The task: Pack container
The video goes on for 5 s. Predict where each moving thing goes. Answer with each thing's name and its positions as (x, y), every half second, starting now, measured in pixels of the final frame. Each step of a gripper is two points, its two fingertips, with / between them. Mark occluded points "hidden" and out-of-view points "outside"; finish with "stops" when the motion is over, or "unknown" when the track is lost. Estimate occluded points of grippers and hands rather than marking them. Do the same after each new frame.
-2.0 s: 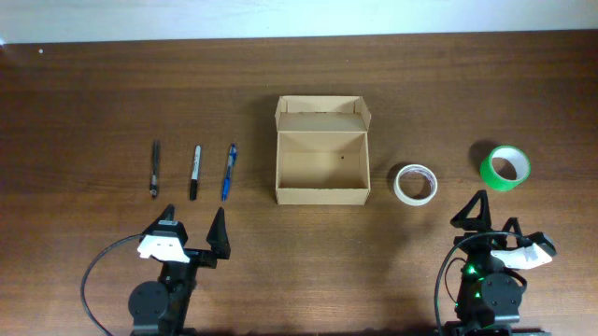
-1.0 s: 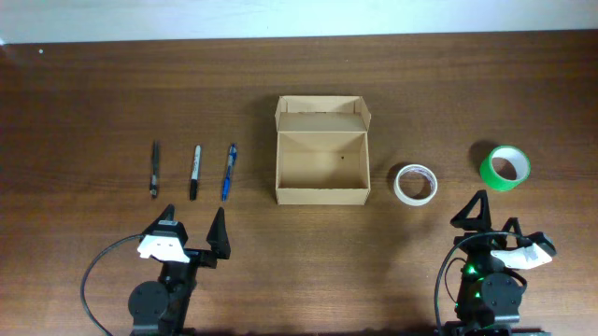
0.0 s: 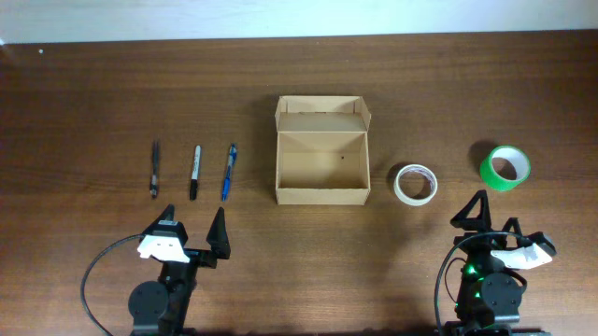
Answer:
robot's left gripper: (173, 207)/(219, 210) (172, 207)/(219, 210) (172, 200)/(221, 206) (165, 98)/(226, 117) (179, 71)/(242, 100) (151, 87)/(216, 106) (142, 82)/(209, 100) (140, 77)/(208, 94) (140, 72)/(208, 89) (143, 69)/(210, 87) (147, 71)/(213, 88)
robot's right gripper: (482, 193)/(512, 218) (482, 193)/(512, 218) (454, 184)/(498, 193) (462, 164)/(525, 156) (479, 150)/(552, 131) (483, 128)/(554, 123) (497, 45)/(573, 45) (502, 43)/(578, 44) (549, 23)/outside (565, 126)/outside (515, 106)/(557, 115)

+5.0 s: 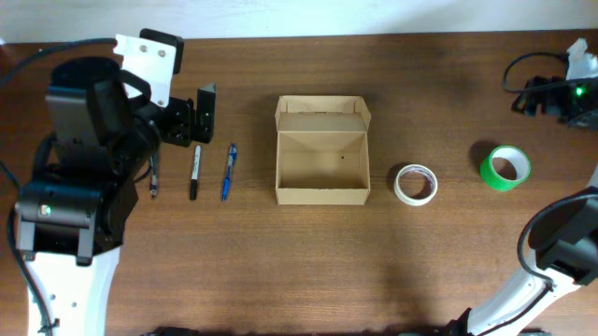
green tape roll: (505, 168) (505, 168) (505, 168) (505, 168) (505, 168) (521, 146) (548, 108) (482, 120) (393, 143) (329, 159) (353, 147)
robot's left gripper: (147, 71)/(213, 88) (152, 70)/(215, 87) (152, 71)/(216, 89) (153, 74)/(216, 91) (153, 74)/(216, 92) (153, 74)/(216, 92) (153, 74)/(216, 92) (152, 74)/(215, 91) (125, 86)/(191, 99) outside/(52, 124) outside/(52, 149)
robot's right gripper: (515, 106)/(557, 115) (484, 127)/(521, 132) (468, 152)/(503, 153) (470, 157)/(501, 160) (466, 165)/(494, 168) (478, 171)/(479, 172) (506, 133)/(506, 133) (444, 52)/(445, 52) (288, 169)/(288, 169) (311, 177)/(312, 177) (348, 155)/(349, 155)

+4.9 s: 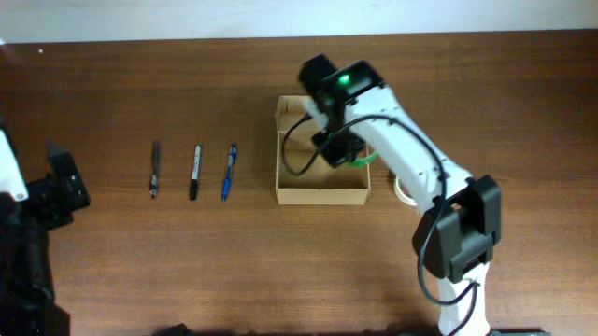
green tape roll: (357, 146) (338, 152) (324, 168) (334, 167) (355, 161) (347, 164) stops
robot's left gripper: outside/(50, 146) outside/(65, 146) outside/(75, 146) outside/(78, 146) outside/(78, 146) outside/(77, 145) outside/(79, 141) outside/(80, 142) outside/(81, 143) (2, 149)/(89, 140) (12, 144)/(99, 139)
robot's right gripper: (343, 158)/(344, 158) (322, 167)/(322, 167) (312, 184)/(312, 184) (321, 184)/(321, 184) (336, 174)/(342, 170) (332, 177)/(348, 167) (392, 95)/(436, 86) (452, 162)/(492, 167) (411, 210)/(451, 215) (409, 216)/(449, 226) (421, 198)/(456, 212)

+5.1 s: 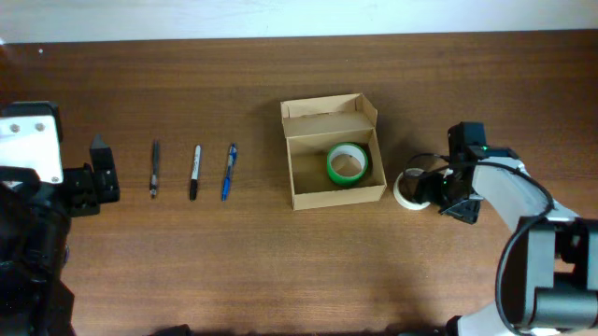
green tape roll: (347, 164) (347, 164) (347, 164) (347, 164) (347, 164) (347, 164) (349, 164) (359, 163) stops
white tape roll: (414, 189) (413, 198) (425, 173) (416, 138) (363, 150) (337, 162) (349, 156) (365, 157) stops
open cardboard box: (333, 152) (333, 152) (333, 152) (333, 152) (333, 152) (333, 152) (335, 152) (344, 152) stops
robot's left gripper: (12, 144)/(99, 139) (12, 144)/(99, 139) (11, 144)/(98, 139) (10, 143)/(98, 138) (13, 142)/(100, 138) (16, 142)/(102, 138) (16, 142)/(102, 138) (16, 142)/(102, 138) (31, 129)/(110, 127) (66, 115)/(129, 115) (102, 131)/(154, 130)
robot's right gripper: (420, 201)/(454, 214) (432, 206)/(433, 206) (437, 210)/(437, 210) (463, 122)/(463, 122) (364, 151)/(364, 151) (351, 155)/(351, 155) (373, 149)/(373, 148) (371, 153)/(388, 148) (350, 123)/(394, 108) (481, 60)/(552, 64) (567, 129)/(594, 141)

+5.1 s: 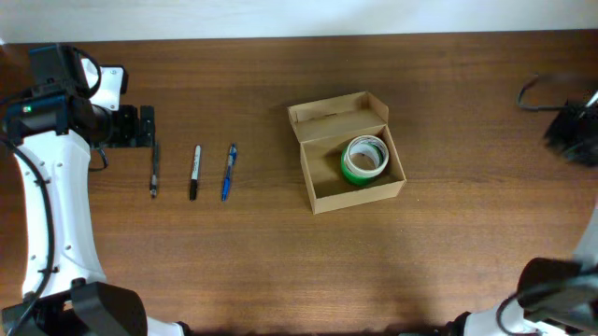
green tape roll: (362, 163) (362, 163) (362, 163) (362, 163) (357, 164) (350, 165) stops
white tape roll: (366, 157) (366, 157) (366, 157) (366, 157) (362, 158) (355, 159) stops
open cardboard box: (347, 153) (347, 153) (347, 153) (347, 153) (342, 152) (335, 151) stops
robot's left gripper: (102, 131)/(154, 130) (107, 116)/(161, 118) (92, 111)/(152, 115) (95, 111)/(155, 115) (95, 111)/(155, 115) (95, 111)/(155, 115) (92, 111)/(153, 116) (106, 115)/(157, 119) (111, 129)/(161, 135) (105, 167)/(146, 168) (117, 168)/(151, 169)
robot's right gripper: (557, 164)/(559, 165) (464, 208)/(464, 208) (419, 162)/(419, 162) (406, 169)/(406, 169) (400, 178)/(401, 178) (385, 179)/(385, 179) (387, 184)/(407, 191) (453, 158)/(487, 167) (523, 111)/(596, 125) (535, 130)/outside (545, 141)/outside

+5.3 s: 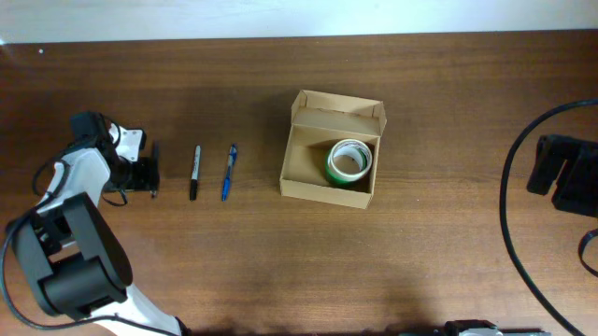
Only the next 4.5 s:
dark grey pen: (155, 169) (155, 169) (155, 169) (158, 170) (151, 160) (138, 134) (125, 109) hidden hidden hidden
robot's left gripper: (131, 182)/(158, 180) (132, 179)/(155, 176) (132, 178)/(155, 174) (150, 173)/(164, 172) (157, 171)/(158, 171) (157, 171)/(158, 171) (131, 130)/(132, 130) (166, 49)/(166, 49) (324, 76)/(324, 76) (328, 160)/(328, 160)
robot's right gripper: (543, 141)/outside (539, 141)/outside (537, 141)/outside (535, 141)/outside (534, 142)/outside (534, 142)/outside (534, 142)/outside (529, 142)/outside (528, 142)/outside (534, 149)/outside

